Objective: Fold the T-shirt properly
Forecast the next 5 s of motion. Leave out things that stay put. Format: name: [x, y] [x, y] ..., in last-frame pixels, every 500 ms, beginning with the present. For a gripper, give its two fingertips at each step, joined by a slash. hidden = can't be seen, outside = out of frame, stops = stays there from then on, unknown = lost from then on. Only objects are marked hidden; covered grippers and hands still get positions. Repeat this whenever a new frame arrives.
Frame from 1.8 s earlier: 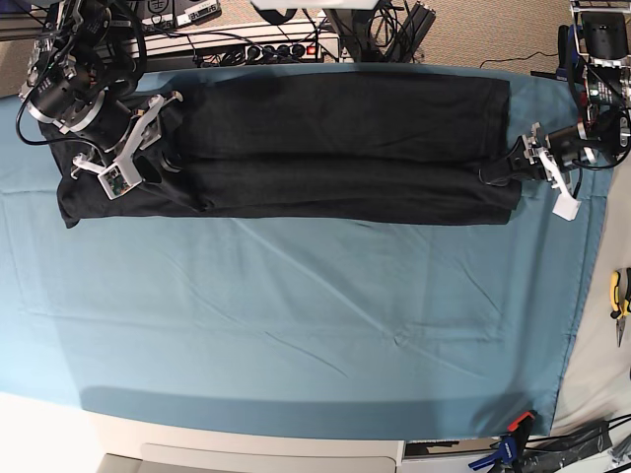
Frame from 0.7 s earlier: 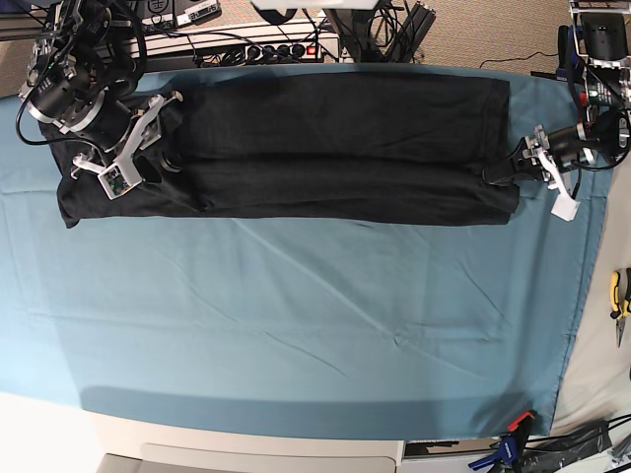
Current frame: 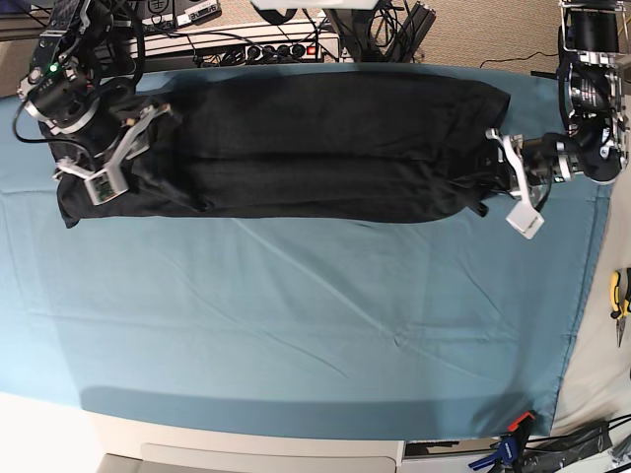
black T-shirt: [278, 148] [264, 148] [235, 147] [213, 147] [207, 147] stops
robot's left gripper: [455, 182]/[454, 181] [434, 180]/[432, 178] [336, 159]/[334, 156] [273, 179]/[272, 177] [241, 170]/[240, 167] [243, 181]/[241, 179] [232, 183]/[229, 179] [231, 186]/[222, 169] [296, 189]/[296, 188] [254, 162]/[254, 162] [242, 190]/[242, 190]
robot's right gripper: [160, 169]/[141, 180] [64, 184]/[44, 184] stops

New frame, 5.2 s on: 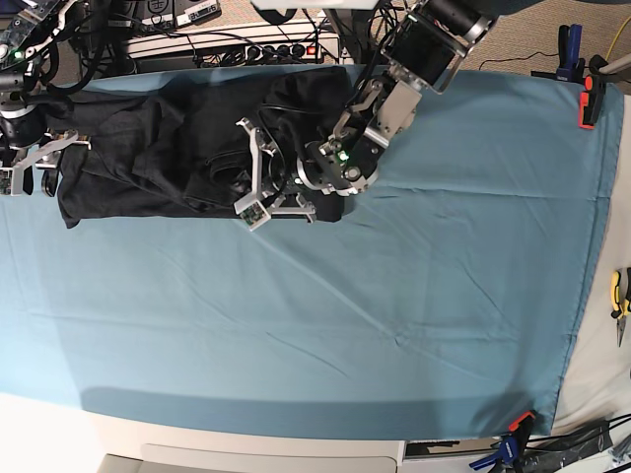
robot's left gripper: [237, 190]/[237, 189] [244, 184]/[244, 183] [286, 198]/[286, 197] [271, 199]/[271, 199] [228, 195]/[228, 195] [219, 236]/[219, 236] [296, 203]/[295, 202] [289, 208]/[288, 208] [337, 230]/[336, 230] [337, 156]/[327, 146] [322, 136]/[302, 123]

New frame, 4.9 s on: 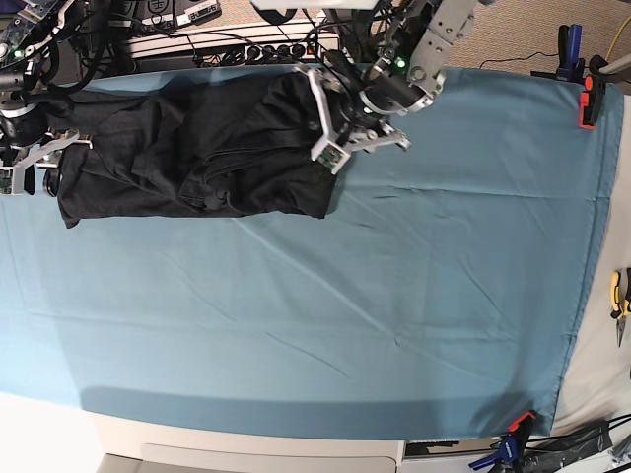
robot's left gripper: [335, 142]/[315, 128] [302, 147]/[281, 134] [311, 153]/[291, 140] [296, 140]/[294, 139] [203, 87]/[202, 85] [208, 97]/[198, 77] [212, 108]/[199, 83] [258, 178]/[240, 156] [363, 190]/[344, 172] [391, 188]/[372, 170] [388, 182]/[368, 164]
robot's right gripper: [62, 183]/[42, 182] [64, 184]/[44, 184] [64, 185]/[45, 184] [64, 185]/[45, 184] [64, 185]/[45, 184] [64, 185]/[45, 184] [64, 185]/[45, 184] [68, 187]/[48, 187] [44, 178]/[18, 169] [57, 193]/[43, 184] [49, 174]/[36, 162]

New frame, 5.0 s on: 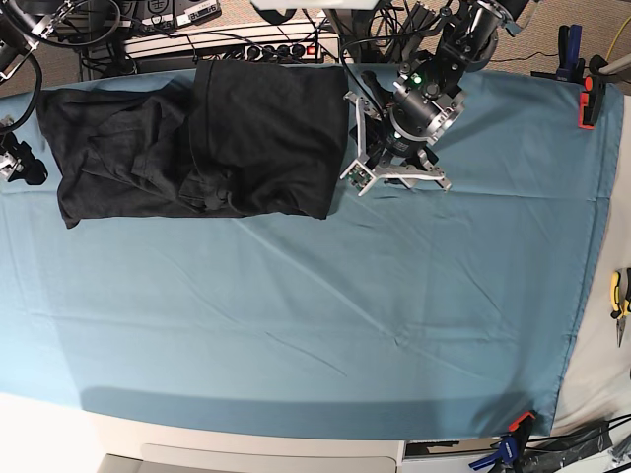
black T-shirt: [201, 145] [201, 145] [201, 145] [202, 145] [212, 147] [230, 155] [256, 144] [266, 143] stops
robot's left gripper: [388, 182]/[368, 164] [387, 183]/[367, 165] [386, 184]/[366, 166] [386, 183]/[367, 166] [412, 195]/[392, 179] [487, 213]/[465, 201] [521, 220]/[499, 208] [520, 221]/[498, 210] [520, 221]/[498, 210] [520, 222]/[498, 210] [516, 220]/[493, 208]
robot's right gripper: [49, 174]/[36, 162] [77, 174]/[66, 163] [93, 172]/[80, 163] [101, 164]/[97, 162] [107, 185]/[106, 184] [121, 229]/[119, 229] [203, 158]/[199, 160] [260, 160]/[256, 162] [292, 166]/[288, 168] [304, 159]/[290, 166] [342, 147]/[328, 163]

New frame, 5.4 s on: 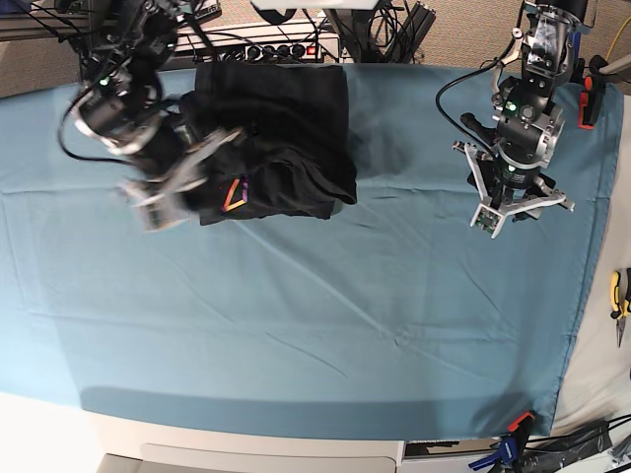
robot's left gripper: [516, 220]/[493, 209] [513, 219]/[491, 208] [513, 222]/[491, 211] [513, 222]/[491, 210] [512, 222]/[490, 211] [512, 223]/[490, 212] [509, 222]/[487, 211] [509, 224]/[487, 213] [509, 224]/[487, 212] [509, 224]/[487, 212] [495, 217]/[485, 212]
robot's right gripper: [236, 202]/[235, 202] [150, 165]/[149, 165] [206, 155]/[205, 155] [217, 150]/[217, 150] [250, 104]/[250, 105] [280, 104]/[279, 104] [207, 96]/[207, 96] [210, 107]/[210, 107] [206, 105]/[205, 105] [221, 52]/[220, 52] [253, 95]/[252, 96]

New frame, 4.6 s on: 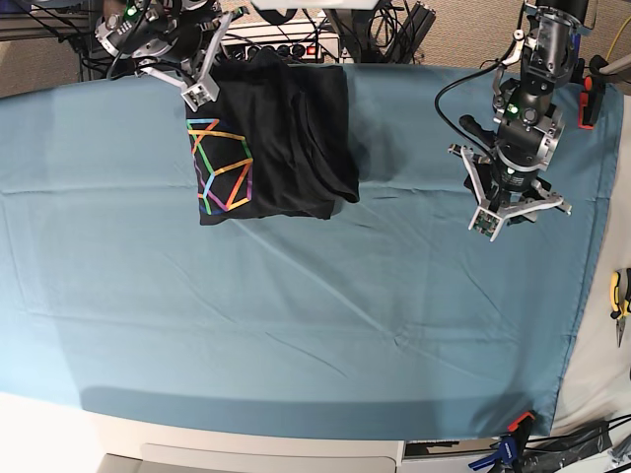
robot's left gripper: [509, 224]/[487, 213] [483, 211]/[482, 211] [405, 143]/[404, 142] [378, 108]/[377, 107] [329, 72]/[329, 72] [296, 70]/[296, 69] [336, 31]/[336, 30] [329, 66]/[329, 65] [299, 58]/[300, 57] [306, 76]/[306, 75] [311, 115]/[311, 114]
robot's right gripper: [223, 48]/[222, 48] [248, 120]/[248, 121] [204, 223]/[203, 223] [204, 271]/[203, 271] [200, 270]/[200, 270] [209, 245]/[209, 245] [239, 232]/[238, 232] [240, 231]/[240, 231] [241, 231]/[240, 231] [239, 227]/[238, 227] [244, 216]/[244, 216]

